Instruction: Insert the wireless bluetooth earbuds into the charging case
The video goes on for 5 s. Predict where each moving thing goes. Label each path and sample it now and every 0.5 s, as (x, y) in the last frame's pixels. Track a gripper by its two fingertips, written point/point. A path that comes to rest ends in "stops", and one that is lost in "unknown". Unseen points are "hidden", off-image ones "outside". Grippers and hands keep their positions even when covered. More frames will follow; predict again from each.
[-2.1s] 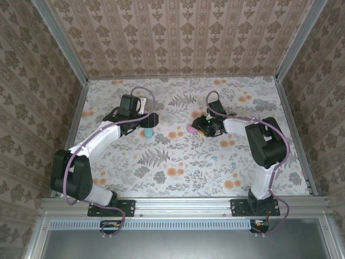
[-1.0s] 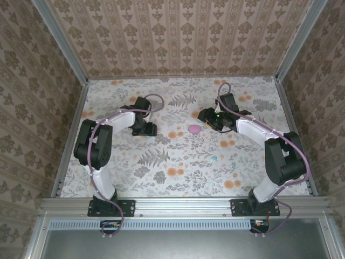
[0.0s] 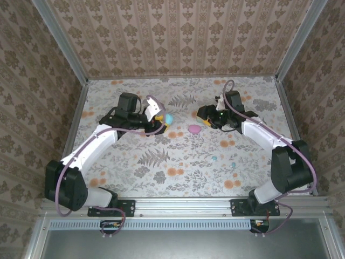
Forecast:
blue charging case: (168, 119) (172, 124) (173, 126) (174, 126) (175, 124) (178, 116) (182, 107) (180, 96) (176, 99) stops
robot's left gripper: (166, 121)/(169, 126) (171, 125)/(172, 132) (172, 126)/(173, 133) (172, 126)/(173, 133) (172, 127)/(173, 134) (171, 121)/(173, 133) (161, 106)/(167, 119) (165, 96)/(172, 109) (172, 97)/(177, 110) (174, 96)/(178, 106) (175, 95)/(178, 105)
robot's right gripper: (197, 115)/(202, 120) (189, 106)/(193, 111) (174, 116)/(180, 119) (172, 123)/(178, 126) (173, 124)/(177, 126) (175, 122)/(177, 124) (185, 104)/(186, 106) (185, 93)/(184, 96) (181, 96)/(181, 99) (180, 94)/(179, 98) (179, 94)/(178, 97)

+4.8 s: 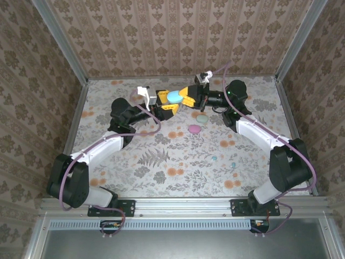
blue charging case: (175, 97) (174, 96) (174, 96) (175, 97) (177, 100) (179, 103) stops
robot's left gripper: (175, 96)/(178, 105) (175, 95)/(178, 103) (175, 95)/(178, 103) (175, 96)/(178, 102) (176, 101)/(178, 107) (177, 103)/(179, 109) (180, 106)/(182, 112) (180, 107)/(182, 112) (180, 107)/(182, 112) (180, 106)/(182, 112) (181, 109)/(182, 115)
robot's right gripper: (179, 94)/(179, 97) (179, 93)/(178, 96) (179, 93)/(178, 96) (179, 93)/(178, 97) (180, 98)/(181, 105) (189, 103)/(193, 103) (185, 115)/(192, 109) (186, 113)/(193, 107) (186, 112)/(193, 108) (187, 110)/(194, 108) (189, 102)/(195, 102)

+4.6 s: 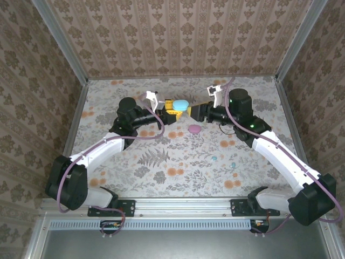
robot's right gripper: (188, 109)/(195, 107) (188, 102)/(195, 101) (182, 104)/(186, 107) (181, 104)/(182, 106) (182, 103)/(183, 105) (182, 102)/(182, 104) (182, 101)/(182, 103) (181, 100)/(181, 102) (181, 99)/(182, 103) (194, 95)/(195, 100) (217, 119)/(222, 123)

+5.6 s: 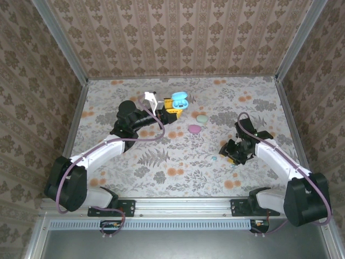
robot's right gripper: (221, 155)/(228, 160) (211, 158)/(218, 163) (208, 155)/(215, 159) (205, 150)/(212, 154) (207, 152)/(213, 153) (207, 155)/(212, 155) stops

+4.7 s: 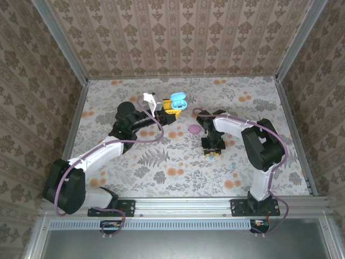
blue wireless earbud: (211, 157) (211, 157) (211, 157) (211, 158) (210, 153) (203, 141) (195, 126) (193, 122) (191, 112) hidden hidden
robot's right gripper: (209, 155)/(214, 155) (209, 156)/(213, 155) (208, 156)/(213, 156) (209, 157)/(214, 157) (209, 157)/(213, 156) (200, 138)/(203, 140) (193, 121)/(194, 123) (193, 118)/(193, 120) (191, 108)/(191, 110) (183, 104)/(184, 105) (177, 102)/(178, 103)

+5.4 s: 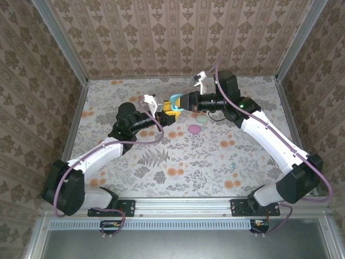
robot's right gripper: (176, 103)/(177, 104) (174, 103)/(176, 104) (174, 104)/(176, 104) (174, 104)/(177, 105) (175, 104)/(178, 104) (175, 104)/(179, 104) (177, 103)/(181, 103) (191, 106)/(196, 105) (226, 115)/(232, 119) (231, 155)/(239, 161) (230, 160)/(237, 165)

